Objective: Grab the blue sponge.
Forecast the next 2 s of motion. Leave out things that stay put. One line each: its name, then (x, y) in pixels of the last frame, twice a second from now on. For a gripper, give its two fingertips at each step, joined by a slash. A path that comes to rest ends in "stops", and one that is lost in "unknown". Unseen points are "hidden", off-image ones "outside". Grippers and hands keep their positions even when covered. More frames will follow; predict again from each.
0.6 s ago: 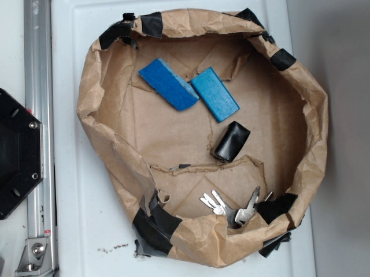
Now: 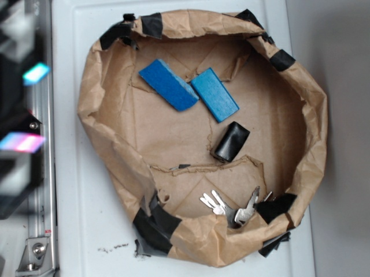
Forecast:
black robot gripper: outside (166, 89)/(192, 67) (156, 101)/(181, 78) (153, 96)/(178, 72) (159, 97)/(183, 75)

